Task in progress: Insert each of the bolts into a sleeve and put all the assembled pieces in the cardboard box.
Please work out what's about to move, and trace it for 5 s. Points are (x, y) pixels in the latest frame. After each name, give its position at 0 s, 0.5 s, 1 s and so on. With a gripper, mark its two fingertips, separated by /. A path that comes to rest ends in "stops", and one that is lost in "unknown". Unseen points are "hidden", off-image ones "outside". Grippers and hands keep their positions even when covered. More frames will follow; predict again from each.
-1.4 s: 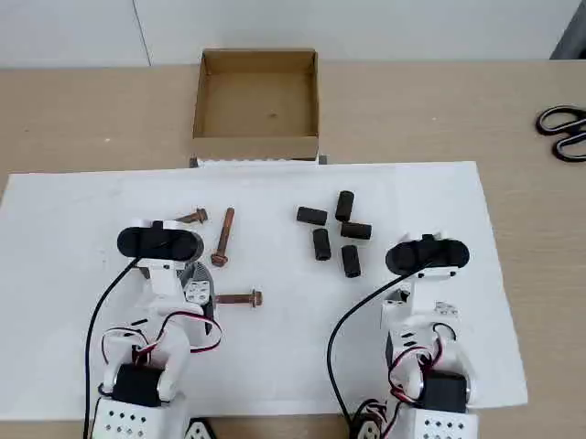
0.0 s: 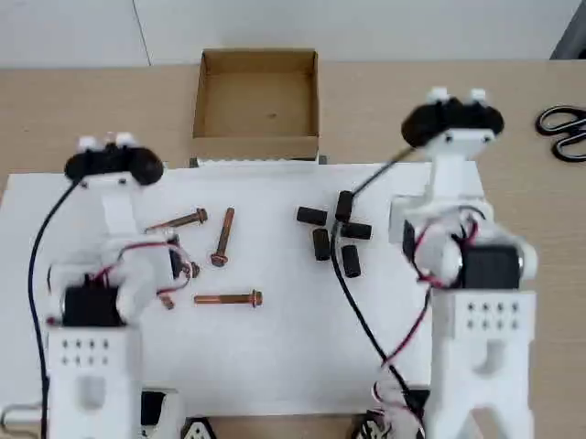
black sleeve: (344, 206) (344, 206) (344, 206) (344, 206) (344, 206) (346, 208) (350, 190) (385, 185) (440, 196) (451, 206) (451, 210)
left gripper: (145, 232)/(154, 232) (158, 236)/(168, 236) (172, 240)/(181, 241) (172, 240)/(181, 241) (171, 240)/(181, 241) (171, 241)/(181, 241) (171, 239)/(181, 241) (167, 226)/(179, 233) (162, 204)/(176, 220) (162, 195)/(176, 216) (165, 194)/(179, 217)
right gripper: (422, 199)/(434, 199) (375, 193)/(395, 192) (329, 187)/(356, 184) (331, 195)/(358, 192) (333, 203)/(359, 200) (336, 209)/(357, 206) (341, 190)/(359, 189) (376, 184)/(394, 185) (430, 194)/(449, 198) (442, 204)/(460, 208) (442, 208)/(461, 212)

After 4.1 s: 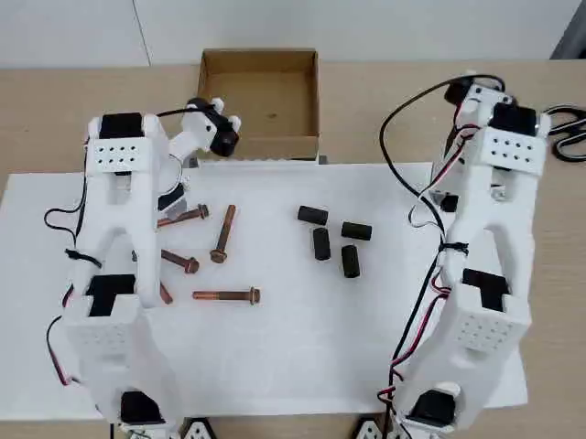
black sleeve: (451, 198) (451, 208) (451, 210) (451, 210) (451, 210) (451, 210) (446, 208) (434, 207) (418, 215) (392, 231) (332, 273)
copper-colored bolt: (179, 218) (179, 218) (179, 218) (179, 218) (179, 219) (179, 218) (179, 216) (180, 214) (184, 213) (187, 214) (192, 222)
left gripper: (161, 199)/(175, 218) (162, 194)/(176, 216) (167, 195)/(180, 217) (172, 197)/(185, 219) (181, 207)/(188, 223) (186, 211)/(190, 223) (187, 209)/(190, 220) (187, 205)/(191, 215) (187, 196)/(195, 203) (186, 191)/(199, 194) (181, 204)/(196, 198)
right gripper: (441, 196)/(460, 200) (442, 206)/(460, 210) (442, 208)/(461, 212) (442, 208)/(461, 212) (442, 208)/(461, 212) (442, 208)/(461, 212) (436, 206)/(455, 210) (425, 206)/(444, 210) (409, 219)/(429, 220) (382, 238)/(403, 236) (322, 278)/(341, 268)

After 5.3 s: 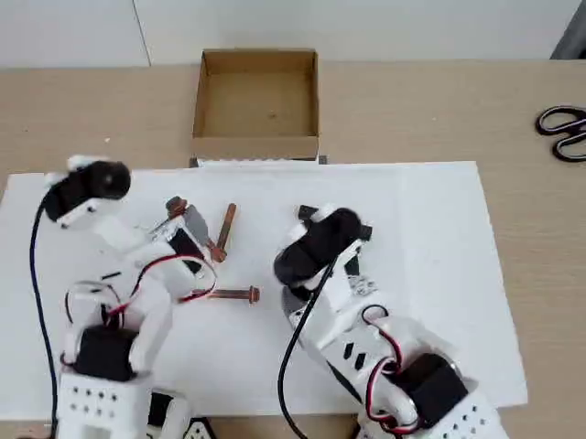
black sleeve: (301, 289) hidden (266, 287) (266, 287) (265, 287) (263, 286) (262, 285) (262, 285) hidden hidden (317, 148)
copper-colored bolt: (196, 230) (211, 240) (219, 244) (233, 254) (249, 267) (256, 278) (262, 287) (263, 288) (275, 285) (318, 253) hidden
left gripper: (179, 218)/(191, 206) (190, 228)/(207, 217) (198, 232)/(215, 221) (214, 243)/(230, 232) (231, 256)/(247, 247) (237, 267)/(252, 261) (239, 273)/(257, 271) (226, 256)/(264, 262) (189, 241)/(208, 244) (177, 241)/(186, 241) (193, 252)/(200, 254)
right gripper: (290, 294)/(309, 283) (266, 294)/(284, 281) (262, 294)/(278, 281) (259, 294)/(275, 281) (258, 294)/(273, 281) (256, 294)/(272, 280) (255, 294)/(270, 279) (255, 294)/(270, 279) (265, 287)/(281, 274) (308, 255)/(326, 245) (311, 171)/(329, 162)

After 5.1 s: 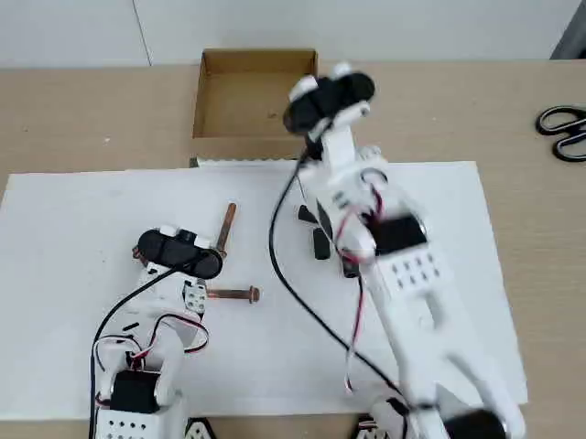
black sleeve: (317, 148) hidden hidden hidden hidden hidden hidden (305, 114) stops
right gripper: (309, 152)/(328, 144) (297, 142)/(314, 133) (284, 131)/(300, 122) (279, 120)/(296, 111) (294, 127)/(313, 120) (297, 146)/(317, 136) (301, 181)/(318, 167) (306, 217)/(320, 198) (317, 204)/(332, 189) (329, 192)/(344, 179) (341, 179)/(356, 169)

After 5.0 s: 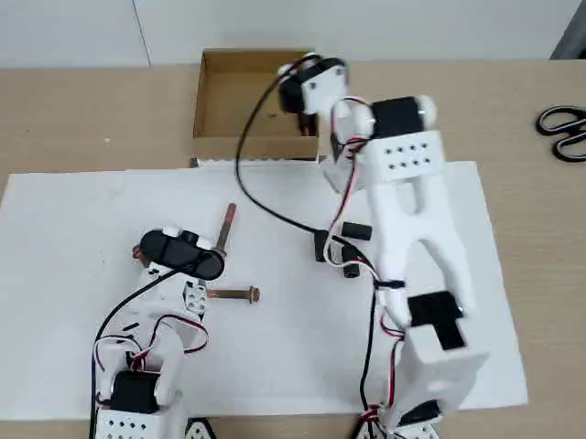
copper-colored bolt: (226, 294) (226, 294) (226, 294) (226, 294) (226, 294) (226, 294) hidden hidden hidden hidden (225, 270)
left gripper: (199, 255)/(206, 257) (188, 266)/(196, 268) (180, 258)/(189, 262) (176, 237)/(186, 246) (193, 248)/(202, 264) (216, 266)/(223, 291) (225, 271)/(230, 294) (230, 272)/(235, 292) (235, 273)/(239, 289) (235, 270)/(238, 284) (233, 266)/(235, 278)
right gripper: (341, 179)/(356, 169) (399, 243)/(416, 235) (428, 270)/(447, 264) (438, 273)/(457, 269) stops

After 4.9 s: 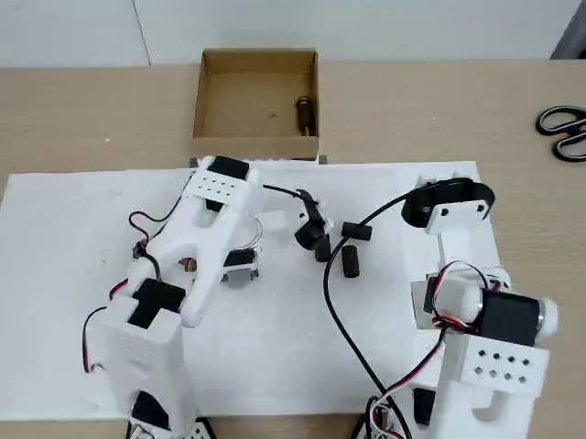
black sleeve: hidden hidden (441, 262) (413, 277) hidden (300, 278) (265, 301) stops
copper-colored bolt: (225, 270) (225, 269) (220, 219) (186, 212) (176, 252) (182, 248) (204, 251) (219, 260) (236, 277) (249, 290) (258, 297)
left gripper: (233, 266)/(235, 278) (233, 265)/(235, 277) (229, 209)/(235, 220) (186, 191)/(201, 196) (166, 244)/(185, 241) (168, 243)/(182, 231) (187, 247)/(203, 234) (201, 254)/(218, 243) (221, 270)/(238, 259) (231, 280)/(251, 278) (232, 282)/(258, 295)
right gripper: (437, 277)/(456, 273) (437, 277)/(456, 273) (432, 268)/(452, 264) (397, 283)/(418, 275) (369, 290)/(388, 280) (293, 287)/(310, 273) (259, 310)/(274, 294) stops

